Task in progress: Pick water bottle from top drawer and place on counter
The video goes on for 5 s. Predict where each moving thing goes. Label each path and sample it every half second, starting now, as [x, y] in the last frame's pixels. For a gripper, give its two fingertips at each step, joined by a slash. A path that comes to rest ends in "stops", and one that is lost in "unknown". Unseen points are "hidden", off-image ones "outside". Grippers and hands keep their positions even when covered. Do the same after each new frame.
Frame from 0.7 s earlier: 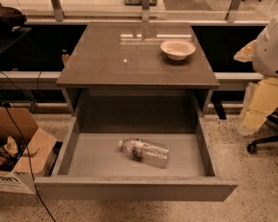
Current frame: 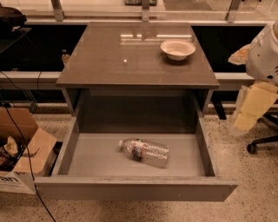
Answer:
clear plastic water bottle: [145, 152] [145, 152] [145, 152] [145, 152] [145, 152] [145, 152] [145, 152] [145, 152] [145, 151] [146, 147] [149, 140]
robot gripper with yellow fingers: [235, 134]/[232, 125] [218, 137]/[214, 129] [206, 141]/[204, 132] [199, 144]/[198, 135] [185, 149]/[184, 140] [167, 156]/[166, 147] [154, 160]/[154, 151] [148, 165]/[152, 149] [147, 165]/[152, 148] [149, 159]/[153, 145] [152, 150]/[156, 136]

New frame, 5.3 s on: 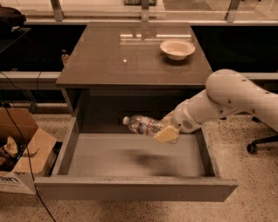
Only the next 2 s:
clear plastic water bottle: [152, 128] [156, 106] [157, 77] [148, 64] [140, 60]
robot gripper with yellow fingers: [156, 139]/[159, 126] [161, 117]/[163, 103] [163, 88]/[165, 75] [153, 74]/[154, 61] [144, 70]/[146, 58]

